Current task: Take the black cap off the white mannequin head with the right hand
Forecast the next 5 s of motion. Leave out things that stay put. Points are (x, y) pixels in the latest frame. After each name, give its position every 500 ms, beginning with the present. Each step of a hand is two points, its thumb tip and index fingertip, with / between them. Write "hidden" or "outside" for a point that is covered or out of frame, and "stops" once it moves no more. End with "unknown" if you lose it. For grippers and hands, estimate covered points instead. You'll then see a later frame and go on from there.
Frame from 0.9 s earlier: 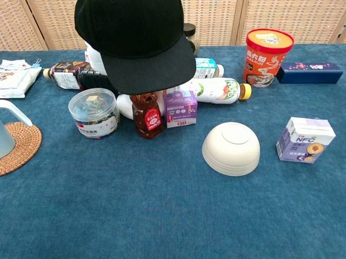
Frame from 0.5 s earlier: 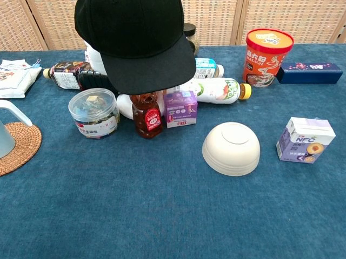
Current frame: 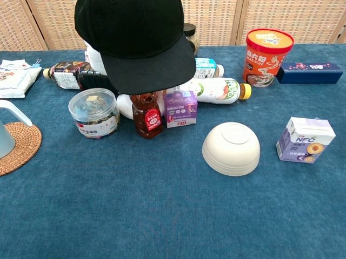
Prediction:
black baseball cap: (135, 42) (135, 42) (135, 42) (135, 42) (135, 42) (135, 42) (135, 42) (135, 41) (134, 35) (137, 19) (150, 2)
right robot hand: outside outside (283, 132)/(247, 60) (260, 132)/(221, 62) (218, 129)/(177, 62) (177, 122)/(139, 63) (164, 112)/(128, 57) (155, 108)/(125, 66) (144, 82)/(130, 63) (138, 52)/(131, 44) (164, 11)/(157, 6)

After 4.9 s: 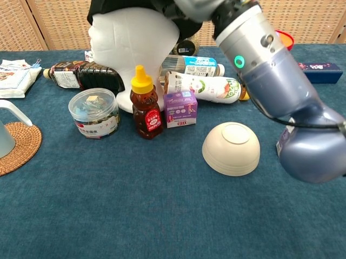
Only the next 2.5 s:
black baseball cap: (146, 2) (166, 0) (201, 0) (238, 10) (250, 23) (247, 54)
right robot hand: (164, 11)/(157, 6) outside outside (270, 9)/(262, 2) (270, 35)/(261, 23) (297, 78)/(258, 26)

